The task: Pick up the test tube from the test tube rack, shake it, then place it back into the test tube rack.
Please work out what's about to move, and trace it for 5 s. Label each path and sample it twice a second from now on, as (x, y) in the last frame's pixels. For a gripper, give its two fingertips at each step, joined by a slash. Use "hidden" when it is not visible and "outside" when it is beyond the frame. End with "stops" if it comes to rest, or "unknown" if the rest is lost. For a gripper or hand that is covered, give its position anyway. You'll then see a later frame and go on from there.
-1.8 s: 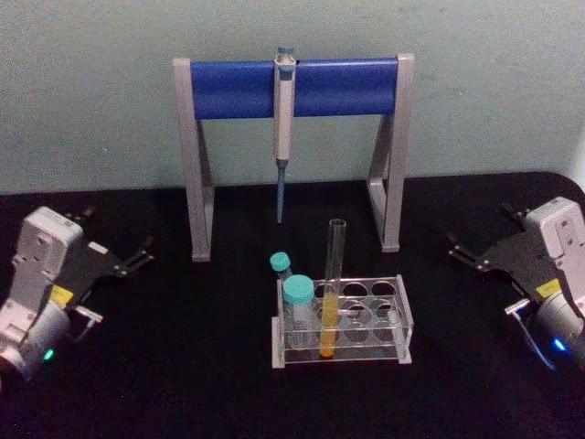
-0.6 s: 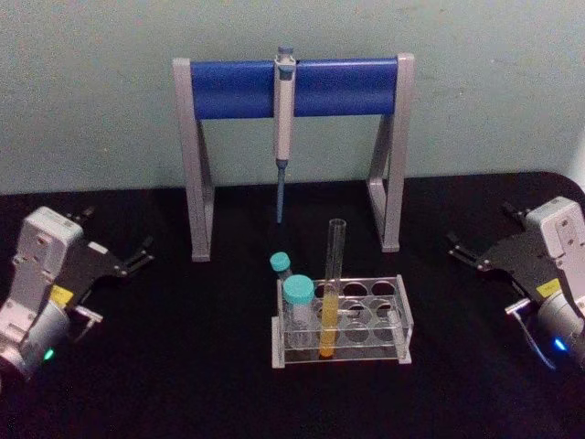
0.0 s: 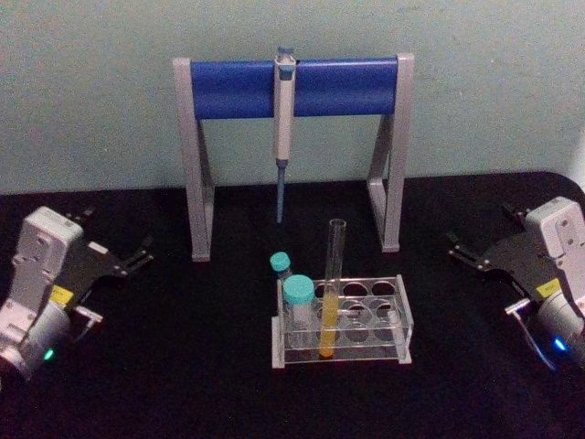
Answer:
robot's right gripper: (454, 234)/(505, 206) (455, 235)/(506, 206) (441, 254)/(493, 225) (383, 288)/(429, 258) (338, 289)/(378, 257) (319, 272)/(358, 244) (312, 267)/(351, 240) (311, 267)/(350, 240) (318, 261)/(343, 244) (327, 256)/(337, 250) (327, 256)/(337, 250)

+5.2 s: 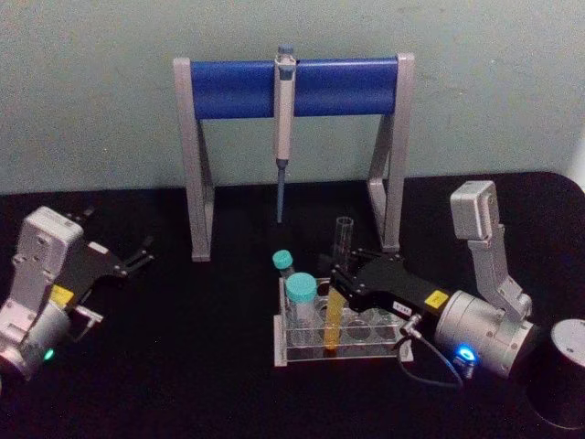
glass test tube with orange liquid: (337, 284) (333, 282) (336, 264) (347, 230) (362, 213) (377, 212) (388, 211) (380, 210) (372, 209) (371, 209) (390, 216)
robot's right gripper: (325, 256)/(335, 249) (317, 261)/(327, 252) (319, 244)/(330, 233) (333, 207)/(344, 197) (344, 182)/(355, 173) (349, 180)/(360, 172) (380, 194)/(392, 186) (347, 215)/(358, 205) (343, 187)/(355, 178) (357, 183)/(368, 174) (387, 194)/(399, 186)

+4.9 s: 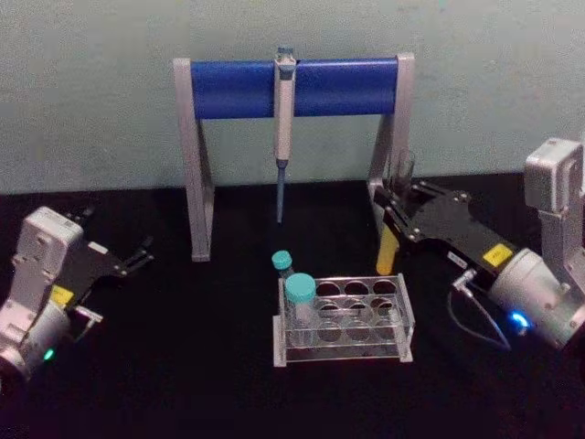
glass test tube with orange liquid: (395, 212) (369, 230) (357, 234) (366, 216) (386, 214) (380, 226) (354, 242) (356, 222) (365, 214) stops
robot's right gripper: (383, 188)/(395, 179) (363, 222)/(375, 212) (339, 199)/(351, 190) (356, 185)/(368, 177) (372, 185)/(383, 176) (383, 217)/(395, 208) (340, 228)/(350, 217) (342, 195)/(353, 186) (355, 189)/(366, 180) stops

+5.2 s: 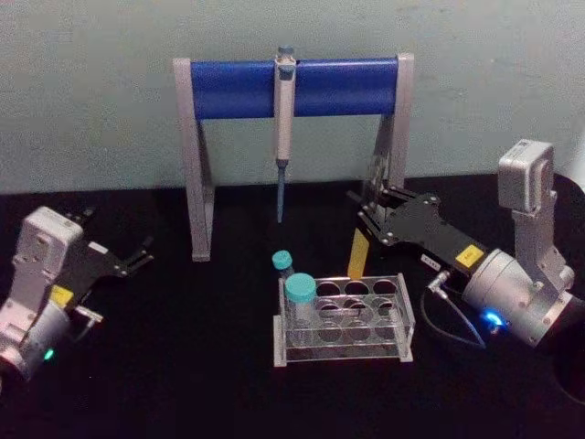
glass test tube with orange liquid: (367, 216) (358, 229) (346, 253) (341, 254) (338, 258) (335, 266) (333, 278) (333, 284) stops
robot's right gripper: (355, 193)/(366, 184) (348, 204)/(358, 194) (332, 230)/(342, 219) (326, 232)/(336, 221) (324, 236)/(333, 225) (321, 246)/(330, 235) (319, 256)/(327, 246) (318, 262)/(327, 252) (319, 265)/(328, 255) (318, 265)/(328, 254) (308, 274)/(334, 245)

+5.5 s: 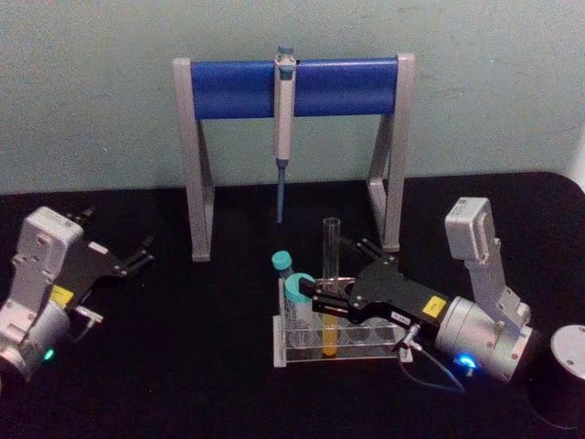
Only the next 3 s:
robot's right gripper: (304, 280)/(340, 240) (310, 267)/(347, 228) (356, 196)/(404, 160) (429, 176)/(489, 156) (427, 232)/(481, 215) (418, 258)/(470, 242) (417, 261)/(468, 244)

